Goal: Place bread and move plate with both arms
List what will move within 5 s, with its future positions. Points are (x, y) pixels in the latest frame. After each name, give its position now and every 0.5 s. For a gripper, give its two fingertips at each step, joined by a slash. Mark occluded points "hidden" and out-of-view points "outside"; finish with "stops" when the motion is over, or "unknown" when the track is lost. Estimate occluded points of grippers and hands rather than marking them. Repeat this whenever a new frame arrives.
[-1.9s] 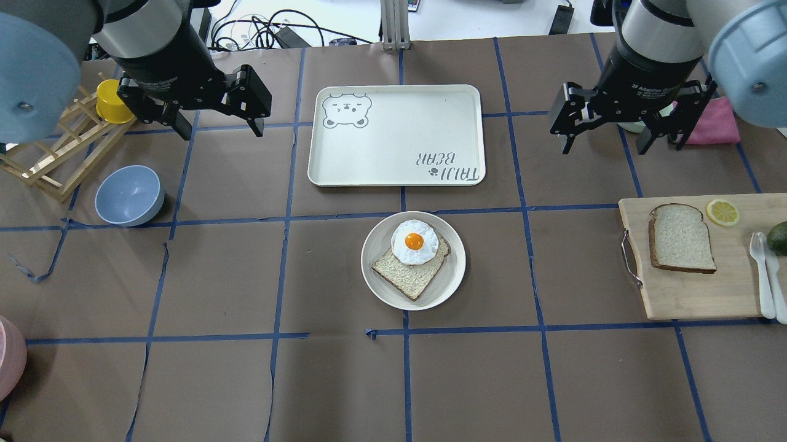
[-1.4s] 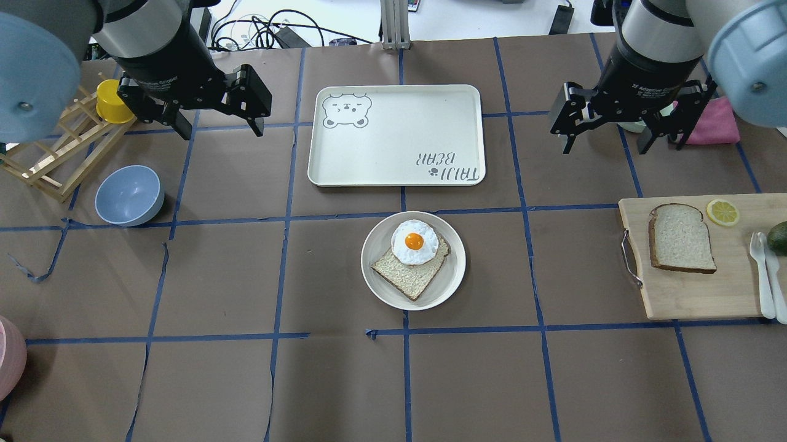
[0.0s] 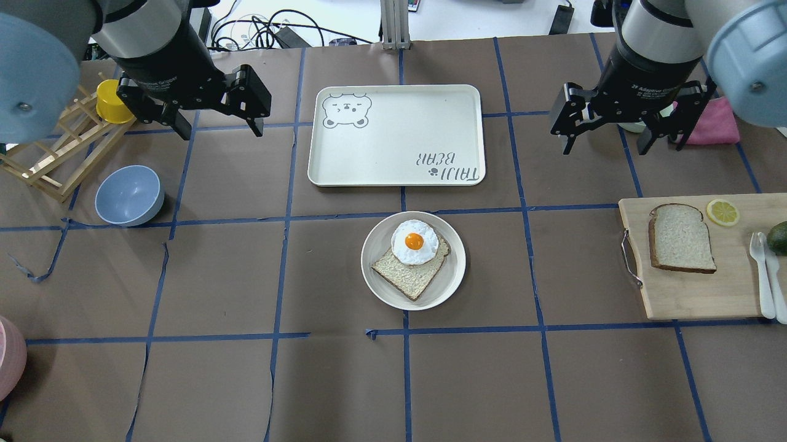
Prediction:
robot's right gripper: (568, 149)/(637, 149) (567, 149)/(637, 150) (565, 150)/(633, 150) (562, 154)/(629, 155) (569, 162)/(633, 163) (609, 153)/(668, 157) (623, 172)/(668, 179) (638, 193)/(673, 199) (647, 203)/(679, 208) (650, 210)/(677, 214) (654, 213)/(673, 216)

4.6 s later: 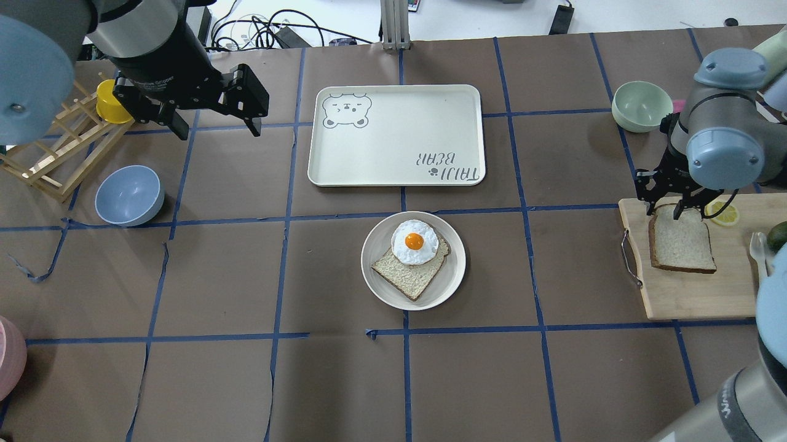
bread slice with brown crust: (681, 238) (682, 239) (682, 240) (678, 235) (670, 223) (618, 221) (533, 226) (448, 231) (413, 244) (411, 252) (411, 252)
robot's right gripper: (650, 210)/(678, 215) (654, 214)/(672, 216) (661, 214)/(663, 215) (663, 212)/(665, 212) (666, 201)/(668, 202) (632, 173)/(634, 173) (532, 174)/(534, 175) (441, 194)/(442, 195) (415, 210)/(417, 211) (414, 221)/(416, 222) (409, 210)/(414, 214)

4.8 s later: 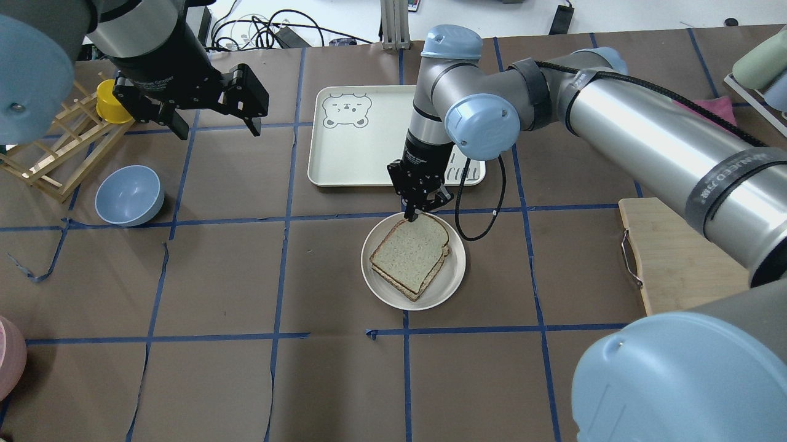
robot's left gripper: (191, 136)/(257, 131) (191, 136)/(257, 131) (192, 136)/(258, 132) (202, 142)/(265, 137) (233, 178)/(290, 170) (294, 231)/(342, 216) (328, 268)/(371, 252) (344, 277)/(383, 262) (340, 277)/(379, 263) (339, 283)/(377, 270) (342, 283)/(374, 272)
robot's right gripper: (412, 217)/(414, 218) (402, 197)/(420, 211) (429, 164)/(468, 180) (489, 146)/(548, 150) (521, 146)/(584, 142) (530, 142)/(593, 138) stops

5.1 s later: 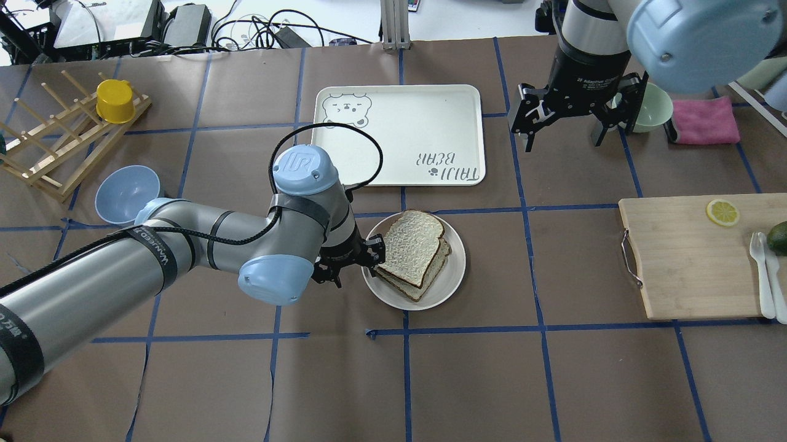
bread slice with brown crust: (411, 248) (403, 250) (402, 249) (395, 230) (388, 190) (389, 163) (391, 139) (392, 117) stops
round white plate: (413, 260) (405, 264) (404, 263) (396, 243) (392, 204) (393, 176) (396, 151) (398, 128) stops
pale square bread slice: (412, 264) (404, 266) (403, 265) (395, 245) (389, 206) (391, 178) (394, 153) (396, 129) stops
robot's left gripper: (343, 283)/(373, 273) (356, 281)/(362, 278) (356, 276)/(360, 275) (350, 255)/(353, 254) (344, 221)/(345, 220) (348, 170)/(350, 169) (354, 135)/(355, 134) (355, 140)/(357, 138) (330, 146)/(361, 129) (297, 147)/(344, 127) (241, 175)/(301, 165)
robot's right gripper: (530, 147)/(593, 142) (530, 147)/(593, 142) (531, 147)/(593, 142) (533, 147)/(596, 142) (533, 147)/(596, 143) (533, 148)/(596, 143) (535, 148)/(598, 144) (573, 136)/(637, 136) (575, 127)/(642, 127) (568, 124)/(637, 123) (567, 124)/(637, 122)

